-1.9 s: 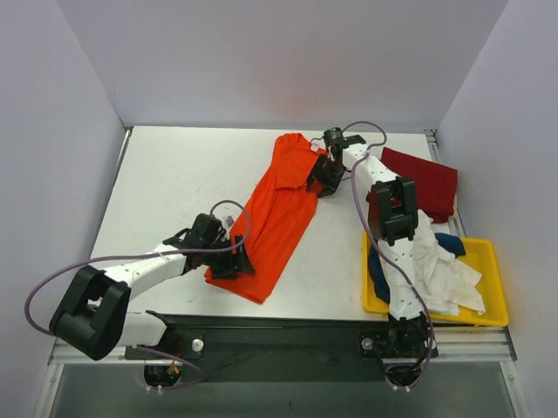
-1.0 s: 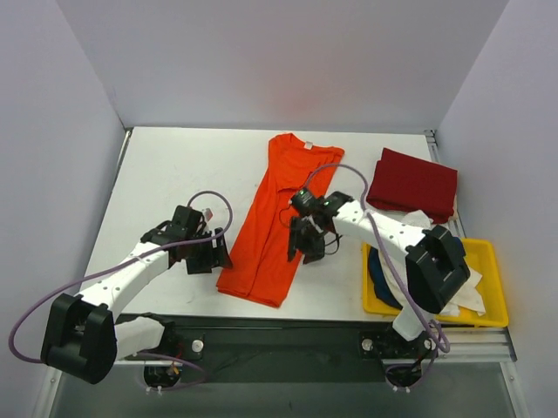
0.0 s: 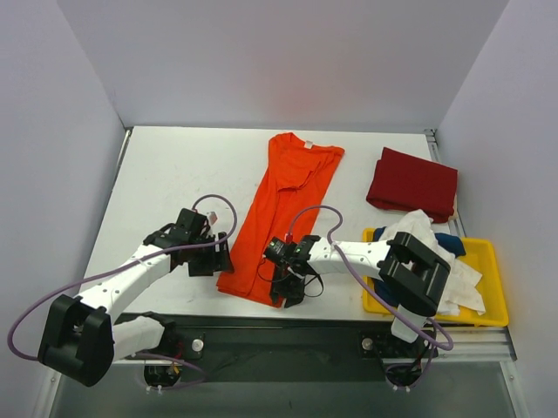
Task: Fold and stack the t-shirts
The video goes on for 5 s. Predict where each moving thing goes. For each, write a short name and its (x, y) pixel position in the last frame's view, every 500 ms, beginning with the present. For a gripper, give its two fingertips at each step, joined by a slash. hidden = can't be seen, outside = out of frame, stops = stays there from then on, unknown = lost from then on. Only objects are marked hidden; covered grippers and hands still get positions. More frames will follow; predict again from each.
orange t-shirt: (281, 219) (281, 219) (281, 219) (284, 222) (287, 225) (292, 214) (295, 204) (297, 197) stops
robot's left gripper: (213, 274)/(233, 270) (216, 279)/(230, 277) (219, 286)/(228, 285) (227, 287)/(227, 287) (232, 290)/(232, 290) (249, 261)/(249, 261) (266, 225)/(266, 225) (271, 200)/(271, 200) (263, 198)/(276, 192) (258, 213)/(271, 210) (253, 238)/(265, 235)
robot's right gripper: (274, 302)/(286, 305) (277, 303)/(285, 305) (278, 304)/(285, 306) (283, 306)/(286, 307) (298, 311)/(301, 312) (313, 280)/(316, 281) (322, 237)/(325, 239) (327, 208)/(329, 210) (324, 197)/(334, 201) (329, 202)/(341, 208) (324, 242)/(335, 247)

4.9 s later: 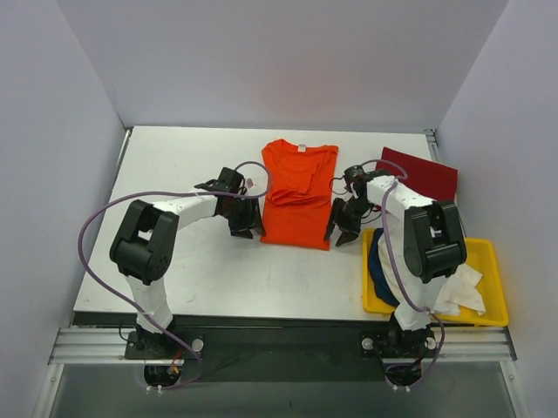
orange t-shirt: (298, 195) (298, 195) (299, 195) (300, 193) (297, 196) (291, 214) (287, 224) (291, 224) (291, 221) stops
robot's left gripper: (253, 237)/(265, 234) (258, 238)/(269, 235) (266, 242)/(266, 242) (266, 234)/(266, 234) (261, 228)/(261, 228) (246, 240)/(246, 240) (246, 235)/(246, 235) (255, 215)/(255, 215) (257, 200)/(257, 200) (256, 194)/(262, 192) (245, 190)/(262, 184)
robot's right gripper: (325, 239)/(336, 244) (323, 243)/(332, 247) (324, 246)/(328, 248) (324, 242)/(326, 243) (327, 232)/(330, 233) (325, 246)/(328, 247) (325, 235)/(328, 236) (328, 209)/(331, 210) (324, 192)/(326, 193) (322, 188)/(329, 191) (316, 185)/(338, 194)

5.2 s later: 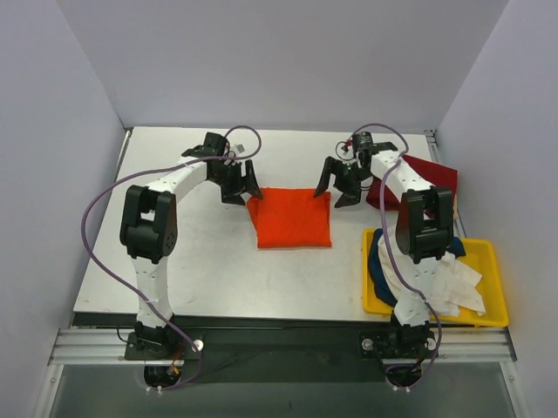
orange t-shirt: (292, 217) (292, 217) (292, 217) (292, 218) (291, 219) (315, 202) (353, 183) (385, 167) (391, 168) (397, 173) (403, 179)
robot's left gripper: (245, 203)/(262, 197) (249, 208)/(265, 202) (254, 212)/(267, 206) (260, 216)/(264, 214) (263, 217)/(271, 212) (258, 210)/(269, 204) (246, 213)/(257, 207) (240, 223)/(252, 216) (240, 223)/(251, 217) (239, 221)/(250, 215) (235, 224)/(248, 218)
robot's right gripper: (315, 196)/(336, 206) (318, 211)/(336, 222) (315, 209)/(330, 221) (306, 211)/(318, 220) (306, 218)/(308, 219) (329, 193)/(332, 194) (361, 171)/(365, 172) (387, 154)/(391, 155) (398, 151)/(401, 153) (412, 162)/(416, 164) (424, 167)/(431, 170)

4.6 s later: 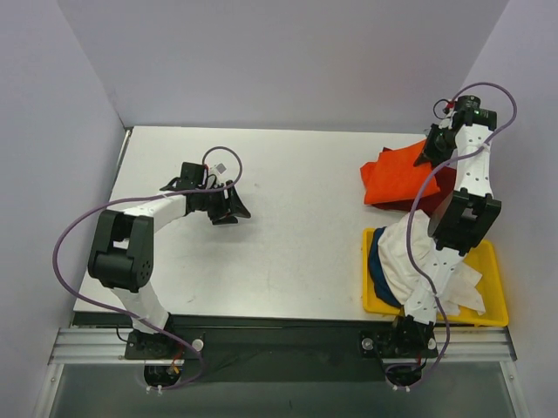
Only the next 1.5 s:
robot's left gripper: (238, 221)/(250, 215) (232, 222)/(245, 216) (211, 203)/(232, 198) (195, 205)/(220, 200)
robot's right gripper: (416, 165)/(420, 167) (423, 170)/(441, 178) (416, 172)/(447, 187) (355, 202)/(389, 209)

